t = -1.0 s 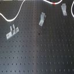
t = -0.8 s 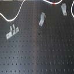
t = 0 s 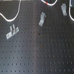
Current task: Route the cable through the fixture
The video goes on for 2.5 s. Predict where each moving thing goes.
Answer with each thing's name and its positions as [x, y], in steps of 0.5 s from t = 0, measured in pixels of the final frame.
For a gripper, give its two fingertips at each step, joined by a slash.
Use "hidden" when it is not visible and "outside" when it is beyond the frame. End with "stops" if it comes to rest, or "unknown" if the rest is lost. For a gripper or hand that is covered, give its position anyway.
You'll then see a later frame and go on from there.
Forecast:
white cable with red tape: [44, 2] [43, 2] [42, 3] [43, 3] [43, 4] [43, 4]
robot gripper: outside outside outside [62, 5]/[62, 3] [62, 9]/[61, 8] [61, 10]/[60, 9]

